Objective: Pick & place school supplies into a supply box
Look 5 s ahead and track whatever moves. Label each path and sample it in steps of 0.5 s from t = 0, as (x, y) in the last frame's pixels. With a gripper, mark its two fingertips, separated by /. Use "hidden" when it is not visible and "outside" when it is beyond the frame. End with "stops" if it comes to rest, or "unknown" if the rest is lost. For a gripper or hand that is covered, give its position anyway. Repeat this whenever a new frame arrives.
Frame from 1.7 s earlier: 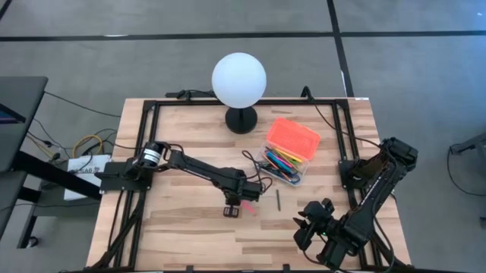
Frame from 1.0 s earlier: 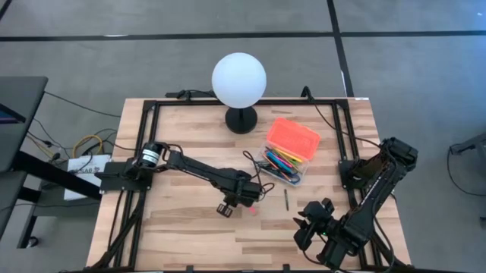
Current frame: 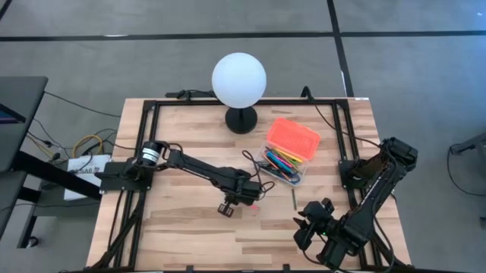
pink marker: (244, 200) (249, 193) (256, 184) (271, 165) (276, 158) (275, 164) stops
robot's left gripper: (237, 196)/(236, 196) (243, 193)/(243, 194) (252, 185)/(252, 186) (271, 159)/(271, 159) (276, 157)/(276, 157) (273, 158)/(273, 160) (269, 157)/(268, 164) (258, 159)/(256, 166) (252, 154)/(251, 161) stops
robot's right gripper: (294, 219)/(299, 214) (294, 219)/(298, 214) (294, 219)/(298, 214) (293, 217)/(297, 212) (292, 213)/(296, 208) (291, 216)/(295, 211) (302, 207)/(307, 204) (302, 204)/(308, 203) (296, 209)/(302, 208) (295, 202)/(301, 201) (297, 203)/(301, 202)

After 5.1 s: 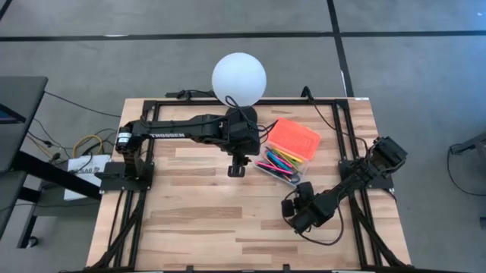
robot's left gripper: (252, 154)/(251, 161) (240, 156)/(239, 163) (222, 170)/(222, 176) (226, 187)/(226, 193) (229, 187)/(229, 193) (230, 186)/(230, 192) (226, 173)/(226, 180) (217, 174)/(218, 180) stops
robot's right gripper: (298, 203)/(301, 203) (301, 210)/(301, 210) (303, 221)/(303, 221) (302, 228)/(302, 228) (296, 215)/(296, 215) (290, 188)/(290, 188) (283, 168)/(283, 168) (282, 165)/(284, 162) (277, 167)/(279, 165) (279, 167)/(279, 167) (277, 170)/(277, 170)

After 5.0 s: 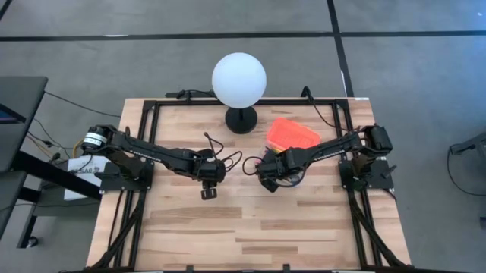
pink marker: hidden hidden hidden hidden hidden (265, 182) (264, 184) (261, 186) (252, 192) (245, 195) (243, 196)
supply box with orange lid: (287, 152) (287, 152) (287, 152) (285, 157) (284, 162) (283, 165) (283, 166) (281, 170) (276, 180) (271, 187) (270, 190)
robot's right gripper: (277, 170)/(277, 170) (277, 172)/(277, 172) (278, 178)/(278, 178) (271, 187)/(271, 187) (259, 198)/(259, 198) (282, 173)/(282, 173) (286, 163)/(286, 163) (287, 167)/(287, 167) (280, 180)/(280, 180) (271, 192)/(271, 192) (269, 186)/(269, 186)

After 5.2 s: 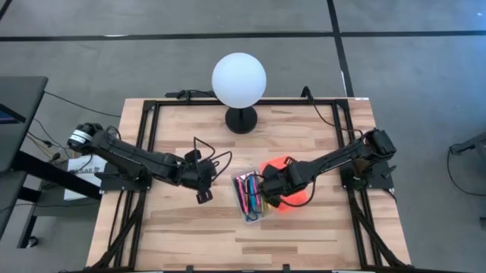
pink marker: (242, 196) (242, 196) (242, 196) (238, 195) (229, 195) (219, 194) (213, 194) stops
supply box with orange lid: (270, 190) (270, 190) (269, 190) (265, 190) (255, 191) (245, 193) (238, 193) (238, 193) (238, 193) (237, 193) (233, 194)
robot's left gripper: (212, 173)/(214, 179) (211, 182)/(213, 188) (215, 184)/(217, 190) (216, 182)/(218, 187) (203, 185)/(205, 191) (193, 192)/(196, 198) (195, 194)/(197, 200) (194, 194)/(195, 199) (194, 196)/(196, 202) stops
robot's right gripper: (275, 181)/(275, 181) (300, 174)/(300, 174) (308, 178)/(308, 178) (307, 184)/(307, 184) (292, 192)/(292, 192) (278, 200)/(278, 200) (276, 201)/(276, 201) (281, 198)/(281, 198) (278, 198)/(278, 195) (267, 200)/(269, 192) (262, 194)/(264, 186)

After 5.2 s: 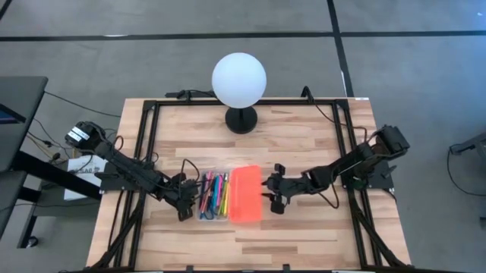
robot's left gripper: (194, 196)/(195, 202) (196, 195)/(197, 201) (199, 192)/(201, 197) (205, 191)/(206, 196) (197, 185)/(200, 190) (203, 177)/(205, 182) (211, 175)/(213, 181) (218, 178)/(220, 184) (220, 174)/(222, 179) stops
robot's right gripper: (260, 194)/(261, 185) (250, 191)/(251, 183) (244, 188)/(244, 179) (231, 191)/(231, 181) (231, 190)/(232, 181) (224, 188)/(225, 179) (230, 187)/(231, 179) (232, 192)/(233, 185) (232, 196)/(233, 189) stops

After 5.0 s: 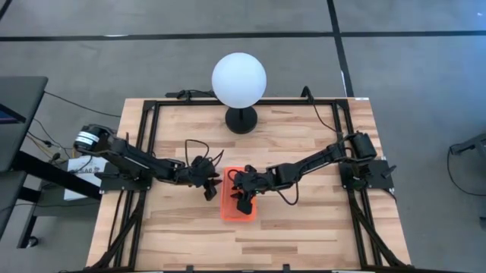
robot's left gripper: (221, 175)/(223, 180) (221, 175)/(223, 180) (218, 186)/(220, 192) (220, 188)/(222, 194) (221, 187)/(223, 193) (221, 191)/(221, 198) (225, 196)/(225, 202) (217, 191)/(218, 197) (195, 142)/(195, 148) (178, 141)/(178, 148) (181, 148)/(182, 154)
robot's right gripper: (234, 196)/(235, 189) (234, 194)/(235, 187) (247, 193)/(248, 186) (266, 186)/(267, 180) (275, 184)/(277, 177) (276, 183)/(278, 177) (277, 187)/(279, 180) (279, 190)/(281, 183) (284, 172)/(285, 165) (298, 159)/(298, 152) (307, 151)/(307, 145)

